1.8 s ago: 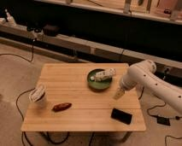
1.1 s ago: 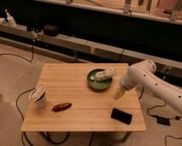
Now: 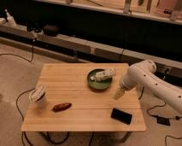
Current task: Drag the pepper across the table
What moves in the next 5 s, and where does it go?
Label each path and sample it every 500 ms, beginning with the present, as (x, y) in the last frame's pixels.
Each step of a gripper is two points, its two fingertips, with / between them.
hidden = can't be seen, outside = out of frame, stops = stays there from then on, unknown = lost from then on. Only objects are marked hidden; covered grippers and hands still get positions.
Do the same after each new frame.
robot's right gripper: (123, 84)/(117, 100) (123, 84)/(117, 100) (123, 83)/(117, 100) (101, 76)/(101, 95) (92, 75)/(93, 95) (88, 76)/(93, 95) (82, 80)/(91, 97) (81, 80)/(91, 97) (76, 84)/(86, 101) (70, 89)/(79, 106) (72, 90)/(78, 108)

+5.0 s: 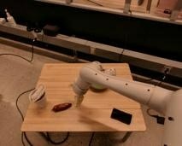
dark red pepper: (62, 107) (62, 107) (62, 107) (62, 107) (62, 107) (62, 107) (62, 107) (66, 106) (75, 104) (85, 103) (93, 102)
robot's right gripper: (72, 90)/(78, 108) (71, 94)/(75, 112) (62, 98)/(70, 115) (62, 98)/(69, 115) (60, 100)/(68, 116) (61, 105)/(65, 114) (63, 107)/(64, 108) (68, 107)/(69, 108) (77, 105)/(77, 106) (87, 104)/(87, 105) (94, 105)/(94, 106)

